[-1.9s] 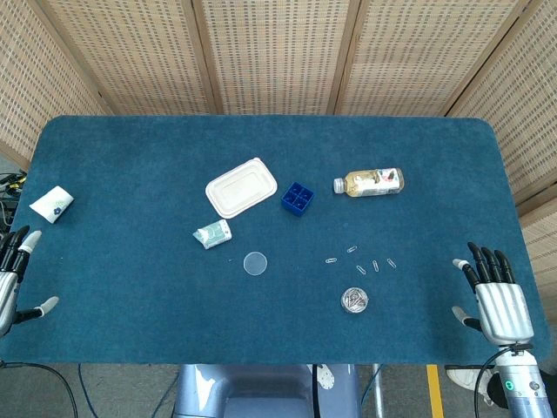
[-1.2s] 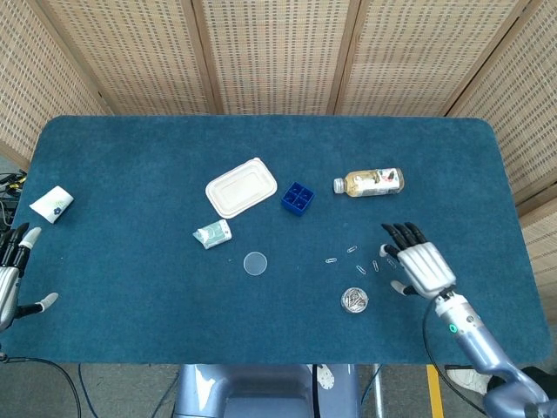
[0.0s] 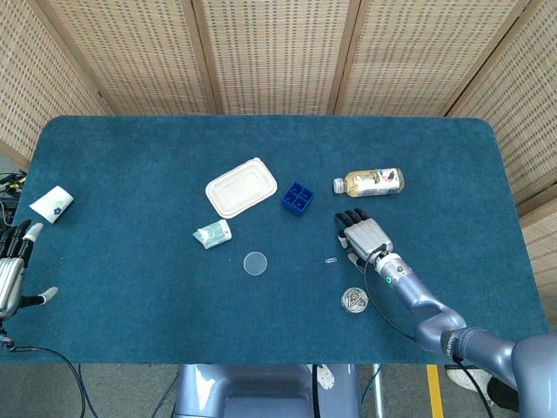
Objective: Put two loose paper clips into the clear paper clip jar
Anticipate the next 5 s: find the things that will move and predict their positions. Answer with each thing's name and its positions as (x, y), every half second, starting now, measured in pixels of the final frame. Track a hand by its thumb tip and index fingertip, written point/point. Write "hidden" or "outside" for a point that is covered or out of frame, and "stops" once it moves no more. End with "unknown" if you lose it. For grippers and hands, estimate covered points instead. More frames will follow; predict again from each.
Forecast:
silver paper clip: (352, 249) (352, 249) (352, 249) (351, 249) (340, 262) (349, 283) (357, 296) (361, 298) hidden hidden hidden
right robot hand: (350, 255)/(346, 246) (352, 253)/(349, 246) (352, 253)/(351, 249) (351, 251)/(350, 247) (341, 264)/(339, 260) (350, 285)/(347, 281) (358, 298)/(355, 294) (363, 302)/(358, 295) (364, 300)/(352, 286) (356, 284)/(343, 268) (335, 267)/(331, 255)

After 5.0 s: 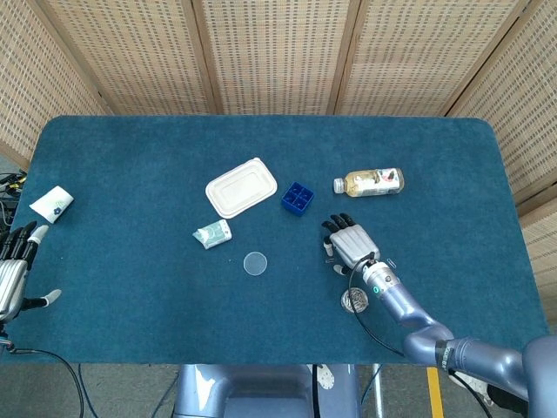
silver paper clip: (331, 260) (331, 260) (331, 260) (331, 260) (331, 260) (328, 259) (350, 288) (355, 296) hidden hidden hidden
right robot hand: (335, 267)/(331, 255) (331, 260)/(328, 253) (331, 263)/(328, 255) (331, 263)/(329, 256) (331, 262)/(330, 259) (328, 260)/(327, 257) (351, 290)/(349, 286) (356, 298)/(355, 294) (359, 303)/(355, 297) (360, 302)/(352, 290) (396, 295)/(385, 254)

